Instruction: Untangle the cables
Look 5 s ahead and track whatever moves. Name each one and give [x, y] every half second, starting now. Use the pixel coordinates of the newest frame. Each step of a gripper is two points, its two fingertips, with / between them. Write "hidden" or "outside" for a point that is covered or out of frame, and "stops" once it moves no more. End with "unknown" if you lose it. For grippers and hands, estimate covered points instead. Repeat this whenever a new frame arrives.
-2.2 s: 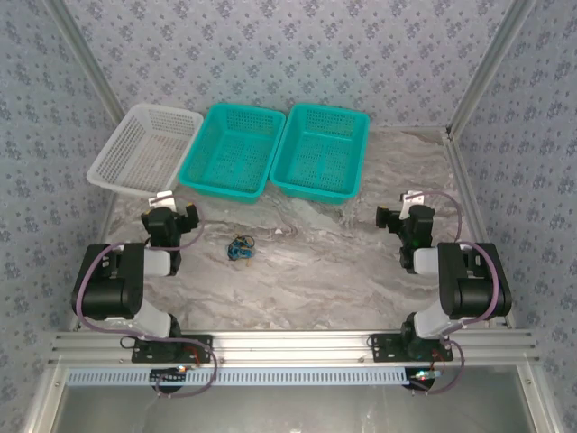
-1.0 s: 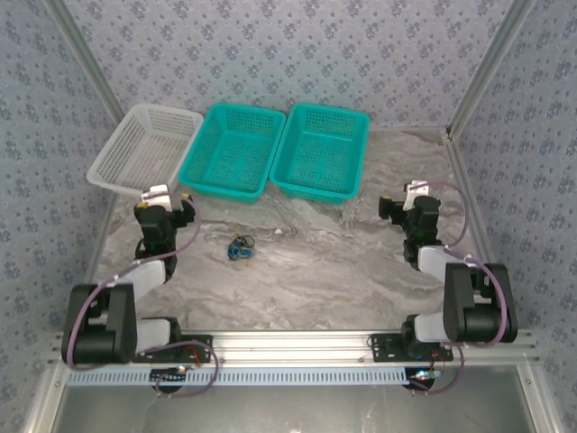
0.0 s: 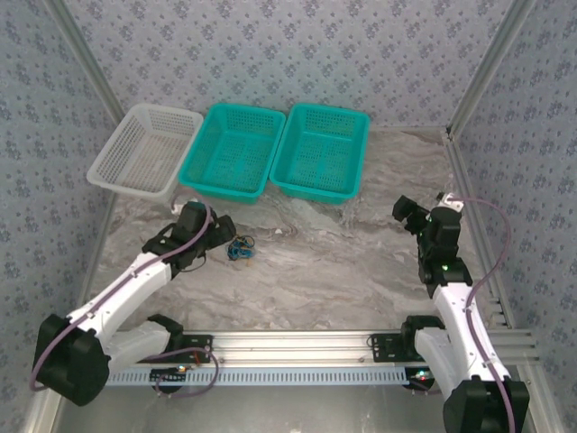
tangled blue and black cable bundle: [241, 247] [241, 247] [242, 248] [266, 252] [303, 256] [304, 260] [306, 262] [306, 262] [306, 262] [306, 260] [302, 249]
yellow cable: [243, 245] hidden hidden hidden [306, 252] [307, 255] [308, 257] [308, 257] [308, 257] [308, 256] [306, 245]
black cable: [242, 246] hidden hidden hidden [305, 253] [306, 257] [307, 260] [307, 260] [307, 260] [307, 259] [304, 250]
robot's left gripper: [197, 239]/[226, 226] [218, 249]/[248, 242] [234, 250]/[250, 247] [260, 251]/[260, 251] [302, 257]/[303, 257] [299, 265]/[304, 266] [298, 264]/[299, 264] [298, 265]/[299, 265] [298, 265]/[299, 265] [290, 258]/[298, 258] [265, 234]/[287, 236]
robot's right gripper: [406, 199]/[434, 215] [405, 206]/[432, 223] [404, 210]/[433, 226] [392, 212]/[420, 226] [370, 217]/[394, 229] [343, 229]/[368, 237] [319, 244]/[339, 248] [310, 244]/[321, 240] [310, 248]/[318, 244] [312, 241]/[313, 241] [308, 228]/[309, 228]

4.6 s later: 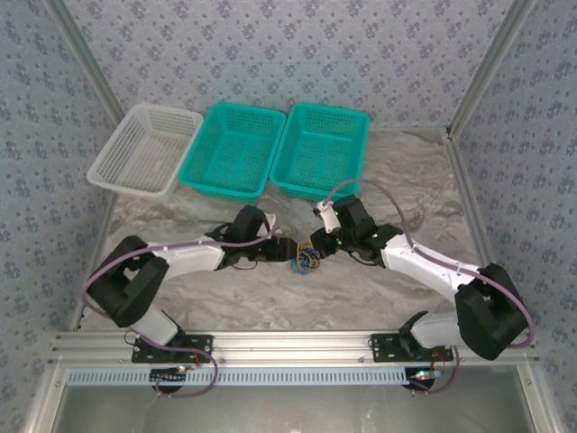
tangled blue and black cable bundle: [306, 260] [301, 246] [303, 242] [301, 242] [299, 243] [298, 244] [297, 245] [297, 246] [294, 247] stops
yellow cable: [308, 255] [306, 243] [306, 237] [303, 233] [299, 228] [302, 220] [307, 210] [312, 200] [316, 189] [318, 181] [335, 158]
black cable: [307, 259] [303, 247] [305, 243] [303, 244] [301, 245] [300, 246] [299, 247] [298, 248] stops
robot's left gripper: [284, 253]/[297, 252] [265, 232]/[287, 235] [278, 222]/[300, 239] [288, 216]/[307, 230] [291, 221]/[301, 226] [291, 227]/[298, 230] [289, 233]/[296, 235] [287, 235]/[295, 237] [281, 237]/[293, 239] [267, 218]/[289, 223] [225, 214]/[251, 210]
robot's right gripper: [312, 239]/[312, 239] [308, 226]/[309, 226] [301, 218]/[301, 218] [296, 216]/[297, 216] [296, 211]/[297, 211] [300, 206]/[301, 206] [310, 197]/[310, 197] [331, 182]/[332, 181] [341, 164]/[342, 163] [335, 159]/[335, 159] [356, 128]/[356, 128]

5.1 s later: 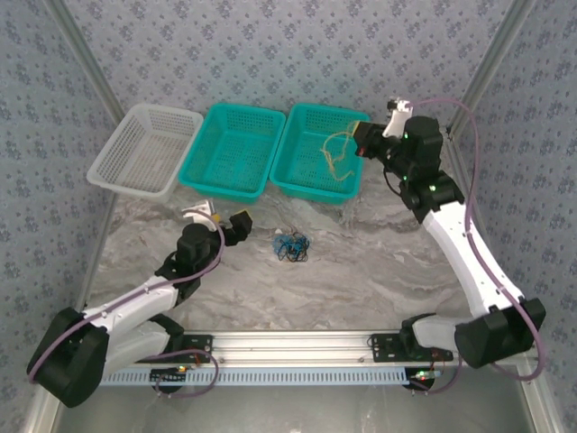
yellow cable: [338, 153] [331, 155] [327, 171] stops
robot's left gripper: [220, 217]/[245, 211] [217, 225]/[243, 218] [234, 222]/[259, 214] [238, 234]/[267, 226] [254, 241]/[283, 239] [277, 246]/[296, 249] [280, 249]/[290, 251] [281, 249]/[290, 252] [281, 253]/[286, 254] [282, 251]/[282, 251] [273, 244]/[273, 244]
robot's right gripper: [357, 124]/[358, 125] [344, 120]/[350, 121] [340, 146]/[370, 153] [333, 187]/[362, 194] [326, 212]/[355, 218] [330, 210]/[358, 219] [332, 209]/[360, 219] [332, 209]/[360, 220] [332, 209]/[360, 219] [330, 210]/[358, 220] [301, 226]/[328, 227]

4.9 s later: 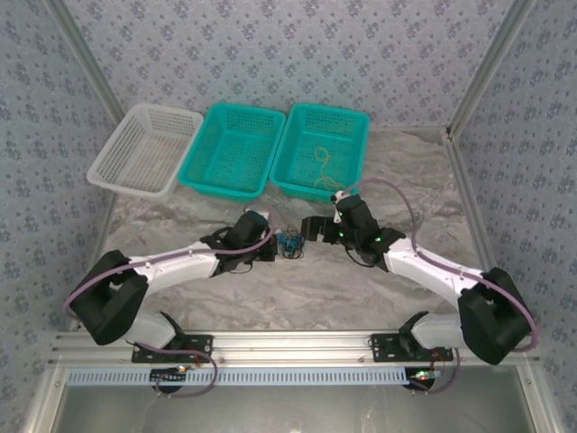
robot's right gripper: [305, 225]/[333, 226] [288, 231]/[314, 231] [270, 233]/[296, 229] [274, 242]/[299, 238] [282, 243]/[307, 238] [293, 242]/[313, 238] [313, 239]/[329, 235] [317, 235]/[336, 232] [290, 225]/[320, 225] [287, 236]/[317, 234] [291, 240]/[318, 236]

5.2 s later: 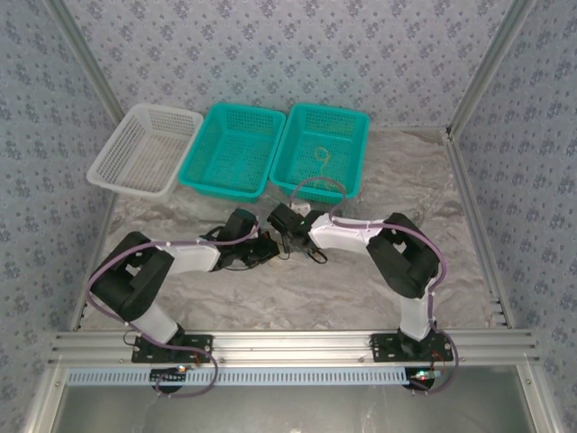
tangled blue and black cable bundle: [298, 244] [300, 244] [307, 249] [309, 253] [312, 256] [315, 257] [312, 255] [305, 252] [304, 252] [312, 250] [320, 249]
black cable: [289, 244] [283, 239] [277, 228] [268, 226] [259, 225] [250, 221] [244, 217] [243, 214] [243, 214] [230, 216] [216, 217]
robot's left gripper: [278, 252]/[278, 252] [268, 239]/[268, 239] [261, 224]/[261, 224] [247, 212]/[247, 212] [226, 205]/[226, 205] [205, 195]/[205, 195] [205, 194]/[205, 194] [212, 197]/[212, 197] [212, 198]/[212, 198] [185, 192]/[185, 192] [146, 204]/[146, 204]
robot's right gripper: [295, 241]/[318, 237] [297, 242]/[320, 238] [300, 241]/[324, 237] [307, 241]/[326, 238] [313, 241]/[332, 237] [320, 241]/[338, 237] [311, 232]/[334, 226] [276, 240]/[289, 232] [283, 242]/[287, 239] [307, 241]/[308, 241] [306, 234]/[307, 234]

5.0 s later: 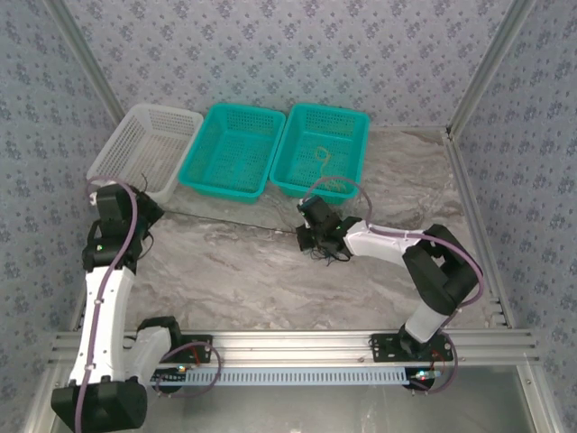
black cable: [216, 217] [176, 200] [181, 185] [206, 176] [217, 156] [227, 136] [238, 172] stops
robot's left gripper: [145, 204]/[145, 204] [136, 195]/[136, 195] [149, 187]/[149, 187] [177, 158]/[177, 158] [185, 114]/[185, 114] [206, 115]/[206, 115] [216, 150]/[241, 145] [216, 162]/[244, 156] [247, 195]/[272, 192] [272, 209]/[296, 207] [272, 205]/[296, 203]
robot's right gripper: [306, 234]/[307, 234] [315, 247]/[328, 243] [313, 228]/[343, 221] [342, 215]/[373, 215] [354, 210]/[383, 217] [351, 213]/[378, 220] [348, 216]/[373, 224] [341, 222]/[366, 230] [335, 231]/[358, 237] [335, 234]/[353, 238] [332, 234]/[343, 235]

